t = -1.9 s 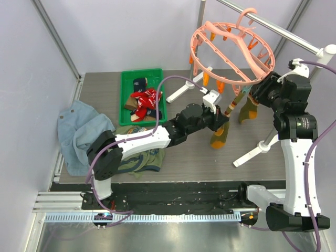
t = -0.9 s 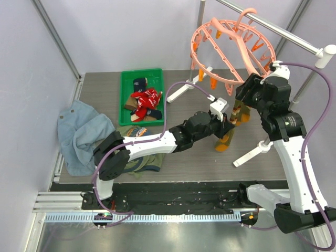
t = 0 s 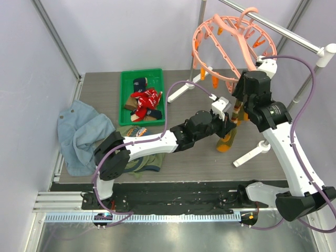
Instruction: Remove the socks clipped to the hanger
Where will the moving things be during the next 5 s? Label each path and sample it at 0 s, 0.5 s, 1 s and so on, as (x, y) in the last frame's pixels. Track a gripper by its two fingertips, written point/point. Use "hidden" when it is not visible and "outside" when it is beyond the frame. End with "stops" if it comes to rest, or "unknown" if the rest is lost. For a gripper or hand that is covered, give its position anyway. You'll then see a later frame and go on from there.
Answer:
olive and orange striped sock: (230, 128) (230, 128) (212, 125) (184, 112) (155, 99) (148, 95) stops
olive and orange striped sock: (243, 110) (242, 111) (240, 111) (240, 111) (240, 111) (240, 111) (239, 111) (237, 111) (235, 109) (232, 111) (226, 112)
robot's left gripper: (236, 124)/(236, 125) (236, 125)/(236, 126) (216, 117)/(216, 117) (155, 76)/(156, 76) (147, 98)/(148, 97) (138, 79)/(153, 76) (171, 95)/(186, 99) (217, 111)/(231, 120) (229, 107)/(244, 116) (233, 110)/(233, 110) (227, 111)/(227, 111)
robot's right gripper: (239, 87)/(250, 90) (246, 86)/(246, 86) (242, 86)/(244, 87) (240, 86)/(243, 87) (238, 86)/(241, 87) (236, 86)/(239, 87) (231, 85)/(233, 86) (228, 84)/(231, 85) (227, 84)/(230, 85) (226, 84)/(233, 87) (237, 82)/(248, 86)

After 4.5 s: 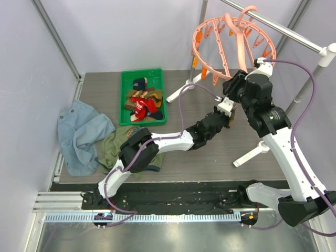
olive and orange striped sock: (232, 111) (226, 112) (222, 112) (226, 115) (226, 117) (227, 117) (227, 118) (226, 119) (206, 120) (170, 110) (145, 100)
robot's left gripper: (233, 110)/(233, 110) (227, 111)/(227, 111) (222, 115)/(223, 115) (227, 119)/(227, 119) (228, 122)/(229, 122) (229, 123)/(229, 123) (230, 124)/(230, 124) (230, 123)/(230, 124) (210, 124)/(211, 124) (164, 90)/(164, 90) (141, 85)/(141, 85)
robot's right gripper: (226, 84)/(233, 87) (237, 82)/(248, 86) (244, 80)/(255, 84) (236, 85)/(246, 88) (231, 87)/(242, 89) (228, 87)/(240, 88) (230, 86)/(238, 88) (235, 85)/(238, 85) (237, 85)/(243, 87) (236, 93)/(258, 99) (235, 105)/(257, 110)

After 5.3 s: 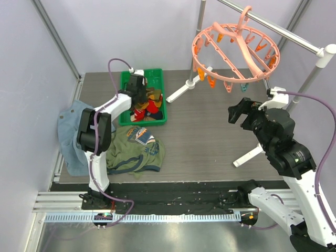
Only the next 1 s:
robot's left gripper: (140, 98)/(144, 98) (130, 82)/(148, 81) (137, 106)/(150, 111)
robot's right gripper: (230, 108)/(251, 112) (229, 109)/(250, 112) (218, 109)/(236, 112)

